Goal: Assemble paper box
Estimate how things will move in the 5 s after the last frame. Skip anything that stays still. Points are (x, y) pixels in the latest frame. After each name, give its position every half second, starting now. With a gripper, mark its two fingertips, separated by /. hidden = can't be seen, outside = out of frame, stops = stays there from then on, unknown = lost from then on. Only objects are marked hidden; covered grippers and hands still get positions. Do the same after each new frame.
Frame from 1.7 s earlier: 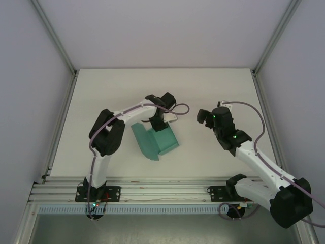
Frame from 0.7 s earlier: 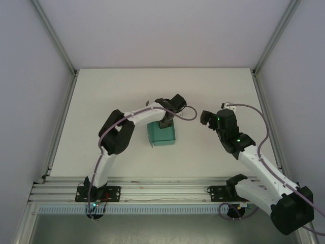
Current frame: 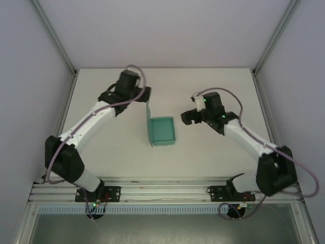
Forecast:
green paper box: (160, 130) (161, 125) (161, 119) (163, 117) (165, 119) (166, 120) (166, 120) (167, 117) (167, 115) (170, 111) (172, 111)
robot's left gripper: (129, 85)/(148, 90) (116, 112)/(133, 109) (113, 109)/(130, 105) (114, 109)/(132, 105) (130, 101)/(146, 106) (148, 98)/(154, 108) (152, 107)/(153, 108) (155, 103)/(155, 103) (157, 100)/(158, 101) (160, 98)/(160, 98) (161, 100)/(161, 100)
robot's right gripper: (182, 116)/(195, 106) (161, 122)/(162, 113) (168, 120)/(169, 118) (173, 133)/(177, 132) (174, 116)/(190, 111) (173, 107)/(180, 97) (178, 109)/(180, 107) (180, 107)/(180, 107) (179, 107)/(179, 107) (180, 102)/(180, 102) (181, 101)/(181, 101)

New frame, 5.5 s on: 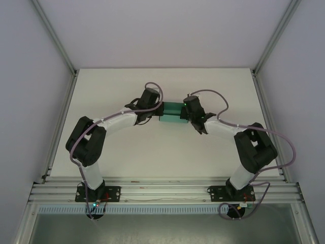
green paper box: (173, 112) (174, 116) (169, 120) (165, 124) (167, 123) (168, 124) (167, 125) (166, 126) (166, 125) (170, 118) (177, 114)
robot's left gripper: (163, 107)/(163, 107) (155, 113)/(165, 115) (139, 99)/(156, 97) (146, 115)/(157, 112) (150, 119)/(158, 115) (152, 121)/(159, 118) (155, 119)/(158, 118) (154, 119)/(156, 118) (152, 119)/(155, 117) (149, 102)/(160, 107) (166, 114)/(170, 133)
robot's right gripper: (183, 108)/(183, 108) (183, 110)/(183, 110) (178, 113)/(179, 113) (173, 119)/(175, 118) (174, 122)/(180, 119) (182, 120)/(196, 117) (176, 119)/(190, 119) (169, 121)/(179, 122) (167, 118)/(171, 120) (173, 112)/(177, 116) (181, 106)/(183, 112)

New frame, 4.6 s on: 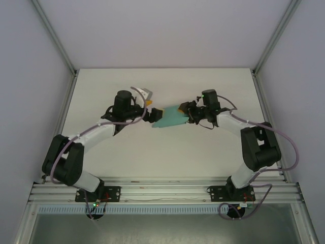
green paper box: (171, 116) (178, 113) (179, 114) (177, 119) (174, 125) (172, 129) (170, 131) stops
robot's left gripper: (154, 101)/(165, 111) (168, 111)/(171, 131) (168, 110)/(170, 125) (168, 111)/(169, 120) (165, 117)/(165, 125) (162, 130)/(161, 137) (163, 130)/(162, 137) (163, 129)/(163, 136) stops
robot's right gripper: (176, 110)/(179, 114) (181, 106)/(184, 113) (181, 108)/(183, 114) (181, 107)/(183, 116) (192, 99)/(200, 109) (208, 98)/(227, 93) (191, 119)/(201, 108) (182, 122)/(186, 116) (182, 120)/(182, 120) stops

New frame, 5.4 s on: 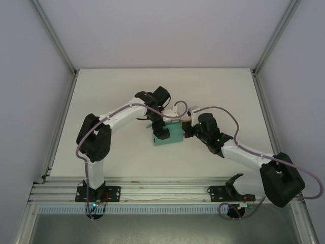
green paper box: (168, 133) (167, 134) (167, 135) (167, 135) (166, 135) (165, 137) (164, 137) (165, 135) (166, 136) (168, 137) (170, 140)
robot's left gripper: (165, 120)/(168, 136) (157, 113)/(164, 130) (145, 123)/(154, 132) (150, 125)/(153, 129) (151, 125)/(153, 127) (150, 130)/(151, 130) (150, 129)/(151, 129) (151, 128)/(152, 128) (152, 127)/(153, 127) (155, 132)/(155, 132) (157, 138)/(158, 138)
robot's right gripper: (180, 122)/(180, 122) (178, 123)/(178, 123) (178, 124)/(178, 124) (178, 124)/(178, 124) (178, 124)/(178, 124) (176, 127)/(176, 127) (176, 128)/(176, 127) (176, 126)/(176, 126) (177, 127)/(177, 127) (179, 129)/(179, 129) (181, 132)/(183, 131)

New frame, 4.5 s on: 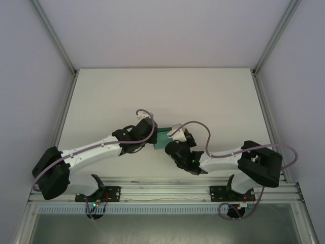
green paper box: (168, 137) (170, 140) (173, 142) (175, 143) (177, 145) (178, 146) (180, 146) (182, 145) (180, 143) stops
robot's left gripper: (155, 132)/(155, 133) (157, 138)/(158, 138) (160, 138)/(160, 138) (161, 137)/(162, 137) (159, 138)/(163, 139) (151, 140)/(167, 150) (157, 147)/(172, 158) (160, 138)/(175, 150) (155, 128)/(170, 140) stops
robot's right gripper: (179, 129)/(179, 129) (181, 132)/(183, 132) (181, 134)/(193, 129) (186, 125)/(199, 122) (188, 132)/(196, 131) (190, 132)/(197, 132) (189, 134)/(195, 133) (194, 129)/(196, 129) (196, 129)/(197, 129) (195, 129)/(198, 130) (188, 129)/(194, 128)

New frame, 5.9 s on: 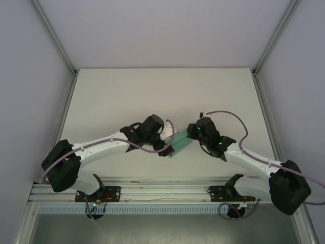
green paper box: (179, 142) (177, 142) (176, 142) (176, 141) (177, 139) (177, 137) (178, 137) (178, 137) (176, 137) (176, 135) (177, 133)
robot's left gripper: (167, 131)/(174, 149) (171, 135)/(177, 151) (158, 126)/(172, 138) (159, 137)/(167, 143) (164, 138)/(166, 139) (164, 133)/(166, 134) (156, 125)/(167, 132) (152, 125)/(166, 131) (154, 132)/(165, 135) (160, 132)/(165, 133) (162, 130)/(164, 131)
robot's right gripper: (186, 127)/(188, 127) (185, 128)/(186, 128) (185, 128)/(186, 128) (185, 128)/(186, 128) (187, 127)/(187, 127) (188, 127)/(189, 127) (186, 126)/(192, 126) (188, 124)/(195, 124) (190, 127)/(194, 127) (190, 126)/(196, 126) (189, 128)/(192, 128)

